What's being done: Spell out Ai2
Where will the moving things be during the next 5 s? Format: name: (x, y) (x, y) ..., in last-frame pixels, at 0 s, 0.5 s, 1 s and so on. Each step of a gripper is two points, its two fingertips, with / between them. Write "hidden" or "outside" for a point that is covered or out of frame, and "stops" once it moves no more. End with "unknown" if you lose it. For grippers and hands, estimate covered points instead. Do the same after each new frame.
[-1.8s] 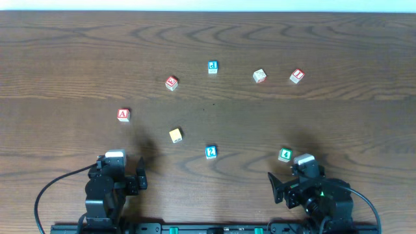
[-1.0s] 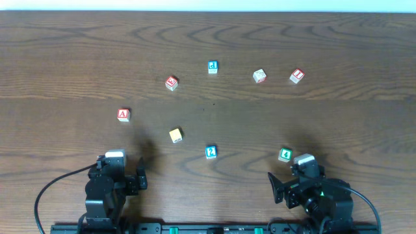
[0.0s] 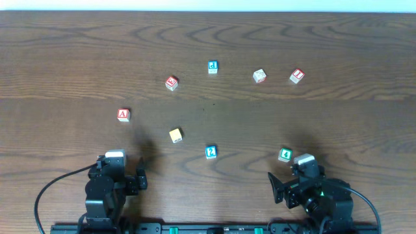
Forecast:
red letter I block: (297, 76) (297, 76) (297, 76) (297, 76) (297, 76) (297, 76) (297, 76) (297, 76) (297, 69) (267, 55) (239, 73)
robot's right gripper: (270, 174)/(299, 163) (261, 167)/(283, 160) (261, 149)/(278, 145) (274, 71)/(303, 81) (285, 48)/(308, 65) (284, 64)/(305, 82) (289, 70)/(303, 82) (293, 73)/(301, 79) (294, 72)/(300, 76) (273, 42)/(281, 44) (223, 84)/(230, 84)

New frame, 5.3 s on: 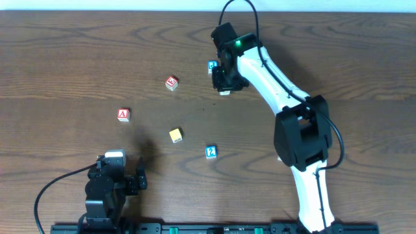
red letter I block: (225, 89) (221, 94) (218, 100) (215, 103) stops
robot's right gripper: (221, 89)/(228, 89) (208, 102)/(215, 102) (212, 103)/(219, 103) (211, 104)/(218, 104) (206, 105)/(223, 104) (205, 89)/(232, 87) (207, 151)/(232, 143) (205, 153)/(225, 146) (203, 157)/(221, 151) (208, 157)/(216, 154) (208, 124)/(216, 122)

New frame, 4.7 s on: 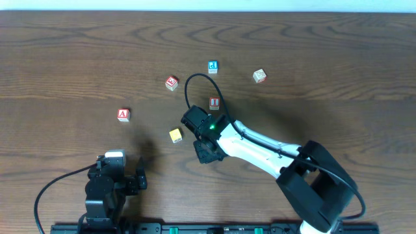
robot's left gripper: (108, 160)/(140, 160) (108, 160)/(140, 160) (108, 160)/(140, 160) (108, 160)/(140, 160) (108, 160)/(140, 160) (108, 160)/(140, 160) (108, 160)/(140, 160) (108, 160)/(140, 160) (108, 160)/(140, 160) (113, 156)/(144, 155) (118, 142)/(144, 138)
robot's right gripper: (208, 155)/(215, 153) (215, 85)/(224, 84) (226, 101)/(233, 101) (225, 103)/(233, 103) (225, 103)/(232, 102) (225, 103)/(235, 103) (224, 103)/(237, 102) (230, 45)/(244, 45) (221, 97)/(236, 93) (241, 171)/(274, 156) (234, 171)/(265, 156)

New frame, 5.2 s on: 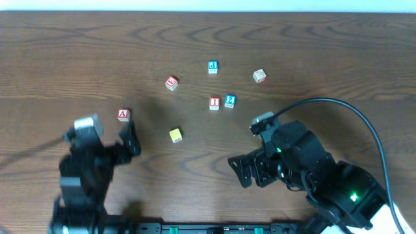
robot's left gripper: (98, 129)/(131, 122) (101, 95)/(133, 98) (109, 107)/(137, 110) (115, 117)/(138, 119) (118, 116)/(133, 117) (121, 116)/(129, 117) (126, 97)/(134, 98) (190, 86)/(198, 87) (192, 95)/(200, 95) (194, 103)/(202, 103) (197, 105)/(204, 106)
robot's right gripper: (230, 162)/(261, 146) (244, 133)/(280, 124) (257, 127)/(293, 123) (256, 125)/(292, 120) (256, 124)/(292, 120) (256, 124)/(292, 120) (257, 119)/(293, 115) (265, 114)/(302, 113) (274, 110)/(311, 110) stops

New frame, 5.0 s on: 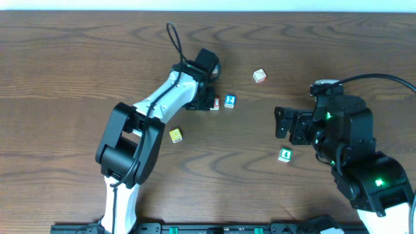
robot's left gripper: (197, 106)/(205, 106) (196, 105)/(203, 106) (196, 105)/(203, 106) (193, 106)/(206, 106) (192, 101)/(207, 101) (180, 64)/(186, 64) (186, 81)/(186, 81) (197, 93)/(197, 93) (196, 90)/(197, 90) (195, 93)/(195, 93) (197, 94)/(197, 94)
robot's right gripper: (277, 109)/(314, 110) (275, 111)/(313, 111) (275, 111)/(312, 111) (275, 111)/(312, 111) (275, 111)/(312, 111) (270, 103)/(271, 103) (262, 102)/(262, 102) stops

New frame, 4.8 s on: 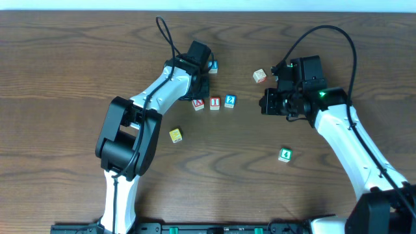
robot's left gripper: (196, 94)/(196, 94) (198, 95)/(198, 95) (197, 95)/(197, 95) (162, 69)/(162, 69) (176, 103)/(176, 102) (183, 101)/(183, 101) (185, 102)/(185, 102) (188, 101)/(188, 101) (190, 100)/(190, 100) (191, 101)/(192, 100) (193, 101)/(194, 101)
robot's right gripper: (261, 102)/(261, 102) (261, 102)/(261, 102) (260, 100)/(260, 100) (254, 99)/(254, 99) (249, 101)/(249, 101) (246, 103)/(246, 103) (245, 95)/(245, 95) (240, 100)/(240, 100) (235, 100)/(235, 100) (232, 101)/(232, 101) (231, 102)/(231, 102)

